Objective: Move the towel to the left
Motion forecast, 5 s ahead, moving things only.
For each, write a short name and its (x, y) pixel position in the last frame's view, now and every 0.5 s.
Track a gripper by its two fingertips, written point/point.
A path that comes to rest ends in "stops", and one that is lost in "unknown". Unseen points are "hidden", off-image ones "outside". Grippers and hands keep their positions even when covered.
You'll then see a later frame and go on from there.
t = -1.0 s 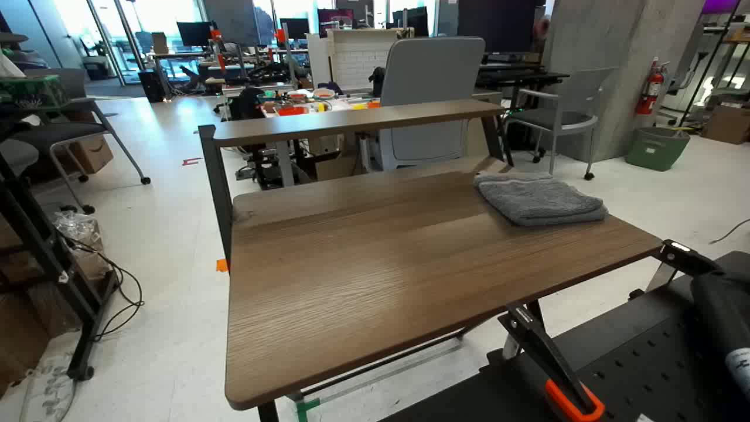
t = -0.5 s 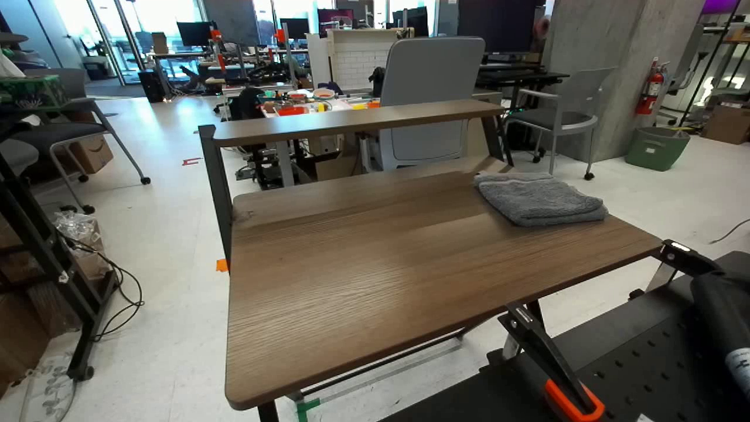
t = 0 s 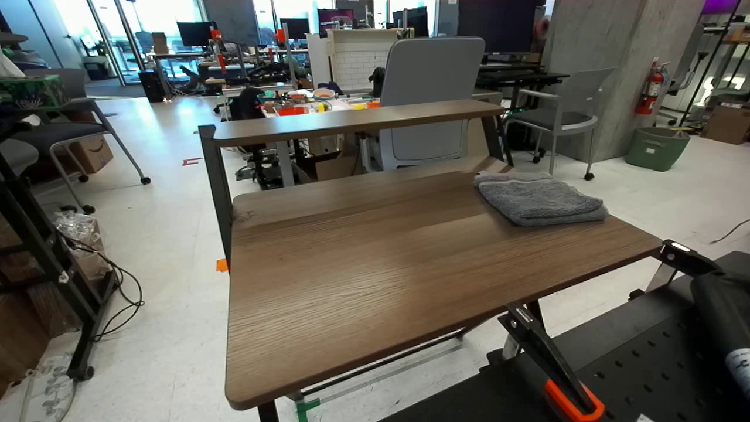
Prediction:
folded gray towel: (539, 199) (539, 199) (539, 199) (539, 199) (539, 199) (531, 199) (514, 198) (469, 202) (434, 209) (424, 210) (418, 211)
black robot gripper: outside outside (567, 132)/(604, 127) (561, 161)/(596, 154) (544, 179)/(578, 171) (525, 192)/(556, 183) (504, 200)/(532, 188) (460, 203)/(485, 188) (427, 211)/(449, 191) (416, 204)/(440, 187) (409, 199)/(435, 184)

